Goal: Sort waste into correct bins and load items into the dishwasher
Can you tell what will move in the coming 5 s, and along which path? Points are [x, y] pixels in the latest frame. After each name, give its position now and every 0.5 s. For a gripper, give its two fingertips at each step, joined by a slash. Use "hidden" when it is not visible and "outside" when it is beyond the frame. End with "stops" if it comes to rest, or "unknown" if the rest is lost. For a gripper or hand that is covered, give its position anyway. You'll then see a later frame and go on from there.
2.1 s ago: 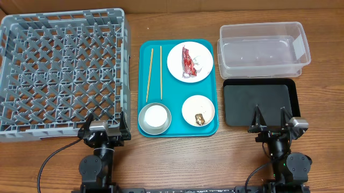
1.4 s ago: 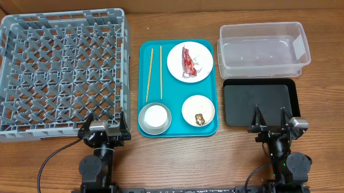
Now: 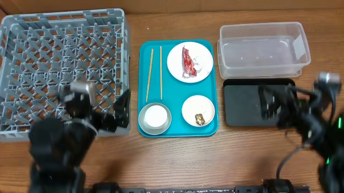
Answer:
robot's left gripper: [96, 83]/[129, 90] [115, 71]/[142, 78] [119, 72]/[145, 79] [108, 82]/[140, 100] [109, 82]/[141, 100] [110, 84]/[141, 101] [110, 84]/[141, 101] [110, 88]/[141, 104] [110, 88]/[141, 104] [111, 92]/[141, 106] [111, 92]/[141, 106]
robot's right gripper: [259, 84]/[286, 86] [216, 61]/[240, 62] [189, 57]/[204, 56] [193, 63]/[204, 62] [195, 65]/[206, 64] [193, 64]/[207, 62] [186, 61]/[200, 58] [186, 72]/[192, 71] [189, 64]/[189, 64] [183, 54]/[196, 52] [182, 68]/[193, 66]

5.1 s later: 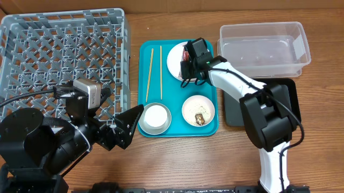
red wrapper: [186, 62] [185, 60] [184, 59] [184, 60] [183, 60] [204, 51] [233, 39] hidden hidden [247, 56] [248, 57]
robot's right gripper: [183, 70]/[193, 69] [187, 72]/[187, 72] [181, 59]/[192, 58] [177, 72]/[195, 69] [188, 71]/[189, 70] [201, 47]/[201, 47] [237, 51]/[247, 52] [198, 56]/[211, 55] [191, 59]/[206, 56] [198, 64]/[204, 63] [203, 59]/[203, 59]

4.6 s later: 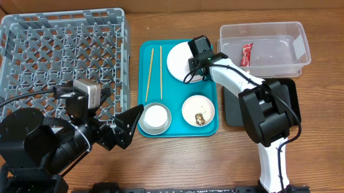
red wrapper: [247, 56] [248, 57] [249, 58] [258, 55] [258, 55] [258, 55] hidden hidden hidden hidden hidden
white cup: [156, 116] [156, 116] [156, 116] [156, 116] [155, 116] [155, 116] [163, 103] [172, 86] [174, 79] [173, 84] [176, 87]
robot's left gripper: [111, 92]/[141, 106] [111, 92]/[141, 106] [111, 92]/[141, 106] [111, 92]/[141, 107] [111, 92]/[141, 107] [110, 92]/[141, 106] [105, 93]/[136, 100] [118, 79]/[142, 80] [148, 72]/[148, 72] [171, 86]/[169, 86] [174, 89]/[172, 90]
robot's right gripper: [200, 65]/[201, 64] [208, 50]/[208, 50] [230, 52]/[249, 55] [199, 73]/[216, 73] [161, 114]/[172, 110] [164, 117]/[167, 116] [166, 117]/[166, 117] [182, 98]/[182, 98] [185, 74]/[185, 74] [181, 78]/[181, 78] [180, 78]/[181, 74]

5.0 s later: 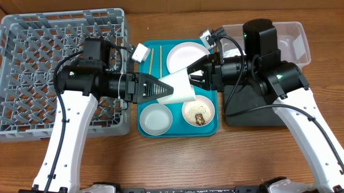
white cup: [176, 87] [171, 87] [99, 91] [75, 102] [56, 112] [58, 113] [59, 115] stops
small pinkish-white bowl: [198, 110] [198, 110] [198, 110] [198, 110] [198, 110] [198, 110] [198, 110] [198, 110] [198, 109] [203, 105] [220, 97]
brown food scrap: [200, 119] [200, 119] [200, 119] [200, 119] [200, 119] [200, 119] [200, 119] [200, 118] [201, 116] [205, 113] [223, 103]
white rice grains: [197, 114] [197, 114] [197, 114] [197, 114] [197, 114] [197, 114] [197, 114] [198, 113] [198, 112] [202, 109] [220, 99]
robot's left gripper: [174, 89]/[172, 90] [167, 89]/[169, 90] [89, 100]/[102, 91] [56, 116]/[70, 102] [50, 122]/[61, 107] [55, 124]/[69, 103] [78, 74]/[102, 69] [74, 76]/[111, 83] [70, 83]/[111, 91] [72, 85]/[112, 93] [72, 89]/[112, 96]
robot's right gripper: [180, 78]/[181, 74] [183, 74]/[185, 70] [191, 89]/[197, 88] [191, 90]/[198, 89] [192, 91]/[199, 89] [190, 91]/[200, 89] [178, 104]/[187, 102] [182, 112]/[186, 112] [184, 111]/[184, 111] [188, 105]/[188, 105] [208, 93]/[208, 93]

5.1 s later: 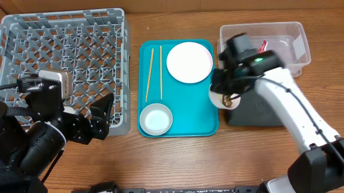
small pinkish-white bowl: [224, 95] [238, 99] [247, 91] [251, 89] [250, 91] [250, 93] [249, 92] [238, 92] [217, 96] [207, 96] [238, 80]
brown food scrap: [227, 101] [246, 106] [263, 110] [269, 111] [269, 111] [269, 111] [269, 111] [269, 111] hidden hidden [269, 111]
white rice grains: [225, 97] [244, 103] [252, 107] [256, 109] [256, 109] [256, 110] [256, 110] [256, 108] stops
robot's right gripper: [213, 89]/[213, 89] [236, 92]/[236, 92] [253, 83]/[253, 83] [253, 82]/[253, 82] [252, 85]/[252, 85] [252, 86]/[252, 86] [251, 85]/[251, 85] [244, 88]/[244, 88] [191, 107]/[191, 107] [195, 95]/[195, 95] [253, 75]/[253, 75]

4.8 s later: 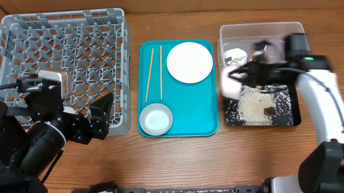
small pinkish-white bowl: [232, 82] [244, 77] [246, 77] [228, 88] [209, 98] [201, 103] [198, 106] stops
robot's left gripper: [71, 89]/[111, 96] [71, 89]/[111, 96] [71, 89]/[111, 96] [72, 89]/[111, 96] [72, 89]/[111, 96] [74, 89]/[113, 97] [83, 82]/[118, 89] [124, 71]/[152, 74] [148, 72]/[163, 71] [156, 77]/[165, 76] [159, 80]/[159, 80]
robot's right gripper: [231, 76]/[231, 76] [255, 68]/[255, 68] [254, 73]/[254, 73] [236, 83]/[236, 83] [203, 99]/[203, 99] [184, 105]/[184, 105] [182, 108]/[194, 104] [214, 69]/[234, 73] [216, 79]/[235, 84] stops

